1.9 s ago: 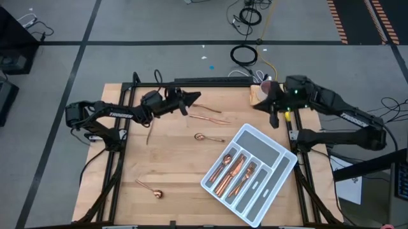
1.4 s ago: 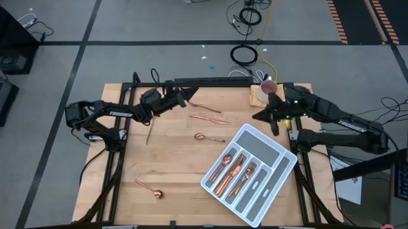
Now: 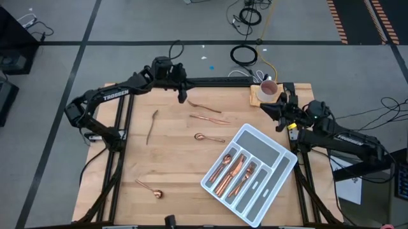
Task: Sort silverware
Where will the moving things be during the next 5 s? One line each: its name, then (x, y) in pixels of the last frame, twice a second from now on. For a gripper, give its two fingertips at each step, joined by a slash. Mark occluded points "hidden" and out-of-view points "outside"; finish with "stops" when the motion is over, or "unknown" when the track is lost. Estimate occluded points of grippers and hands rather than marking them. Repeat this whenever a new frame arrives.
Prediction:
robot's left gripper: (196, 84)/(197, 86) (199, 80)/(199, 82) (198, 79)/(199, 80) (202, 88)/(202, 89) (208, 94)/(208, 95) (202, 94)/(202, 95) (199, 97)/(199, 101) (192, 103)/(191, 108) (191, 99)/(191, 104) (194, 102)/(193, 106) (190, 108)/(190, 108)
robot's right gripper: (260, 105)/(260, 105) (260, 104)/(260, 103) (260, 105)/(260, 103) (268, 119)/(267, 116) (268, 123)/(267, 121) (265, 118)/(264, 117) (265, 115)/(264, 114) (264, 114)/(263, 113) (264, 114)/(263, 113) stops

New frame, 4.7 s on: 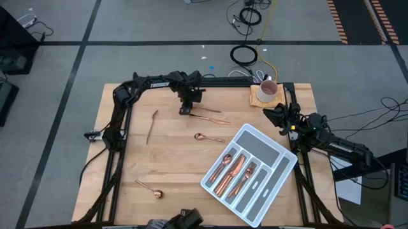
copper fork: (204, 109) (202, 102) (217, 84) (238, 86) (244, 95) (248, 108) (250, 125) (253, 141) (255, 147) (257, 152) (258, 153)
robot's left gripper: (192, 106)/(191, 109) (190, 106)/(190, 106) (204, 89)/(204, 90) (227, 79)/(227, 79) (230, 85)/(230, 85) (233, 95)/(233, 95) (237, 114)/(237, 114) (243, 130)/(243, 130) (249, 135)/(249, 135) (251, 141)/(251, 141) (250, 139)/(250, 139)
robot's right gripper: (264, 111)/(263, 110) (264, 111)/(263, 110) (267, 104)/(267, 103) (262, 107)/(261, 107) (260, 109)/(260, 109) (259, 111)/(259, 111) (260, 110)/(260, 110) (265, 111)/(264, 112) (257, 121)/(254, 122) (252, 126)/(249, 127) (248, 132)/(245, 131)

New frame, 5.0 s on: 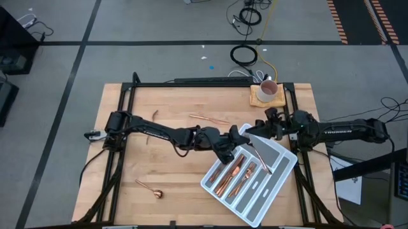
robot's right gripper: (248, 132)/(245, 131) (248, 133)/(245, 131) (248, 127)/(245, 125) (245, 127)/(244, 126) (246, 127)/(244, 126) (244, 129)/(242, 127) (244, 118)/(243, 118) (246, 125)/(243, 124) (246, 129)/(243, 128) (244, 130)/(243, 129) (244, 127)/(244, 127)

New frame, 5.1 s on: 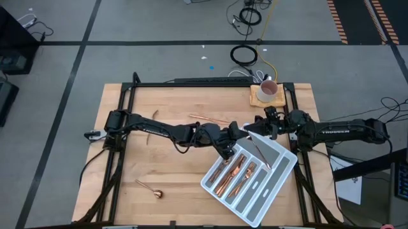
copper fork: (257, 148) (257, 143) (257, 143) (252, 143) (248, 145) (245, 149) (247, 158) (243, 172) (242, 180) (247, 180) (248, 180)
robot's left gripper: (249, 135)/(248, 135) (248, 133)/(248, 133) (248, 132)/(247, 132) (250, 132)/(248, 135) (248, 130)/(246, 134) (236, 114)/(235, 118) (233, 106)/(234, 110) (235, 101)/(236, 106) (234, 99)/(234, 104) (233, 96)/(235, 100) (232, 92)/(234, 96)
robot's right gripper: (244, 127)/(244, 127) (243, 124)/(243, 124) (243, 122)/(243, 122) (244, 123)/(244, 123) (243, 118)/(243, 118) (244, 125)/(244, 125) (258, 135)/(258, 135) (250, 152)/(250, 152) (250, 163)/(250, 163) (256, 154)/(256, 154) (255, 161)/(255, 161)

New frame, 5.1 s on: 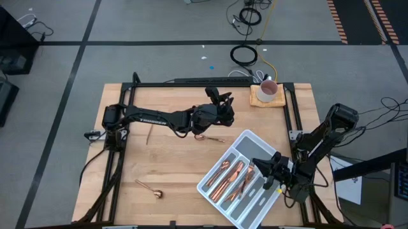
copper fork: (246, 180) (242, 183) (240, 183) (237, 183) (232, 197) stops
robot's left gripper: (232, 92)/(234, 97) (232, 92)/(234, 97) (232, 92)/(234, 96) (232, 90)/(234, 95) (232, 90)/(234, 95) (233, 89)/(235, 94) (228, 87)/(230, 94) (185, 105)/(186, 110) (145, 98)/(149, 100) (156, 116)/(160, 117) (152, 115)/(156, 116)
robot's right gripper: (254, 160)/(254, 160) (249, 162)/(249, 162) (245, 162)/(245, 162) (243, 162)/(243, 162) (243, 185)/(243, 184) (249, 182)/(250, 179) (258, 153)/(258, 150) (264, 107)/(266, 104) (289, 79)/(292, 76) (274, 112)/(276, 109) (265, 120)/(267, 117)

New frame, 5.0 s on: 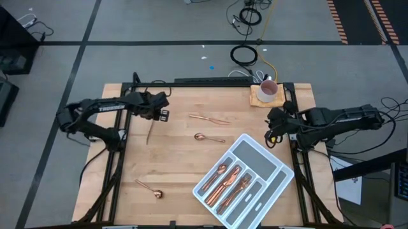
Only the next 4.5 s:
copper fork: (152, 127) (152, 127) (164, 126) (191, 129) (208, 149) (228, 168) (236, 183) (235, 190) stops
robot's left gripper: (152, 115)/(156, 116) (152, 114)/(156, 116) (165, 117)/(165, 117) (198, 111)/(198, 111) (216, 138)/(216, 138) (243, 157)/(243, 157) (248, 172)/(248, 172) (247, 178)/(247, 178) (247, 182)/(247, 182) (246, 183)/(246, 183)
robot's right gripper: (265, 120)/(267, 117) (265, 120)/(267, 118) (264, 120)/(266, 117) (266, 116)/(268, 113) (268, 117)/(270, 115) (268, 114)/(270, 112) stops

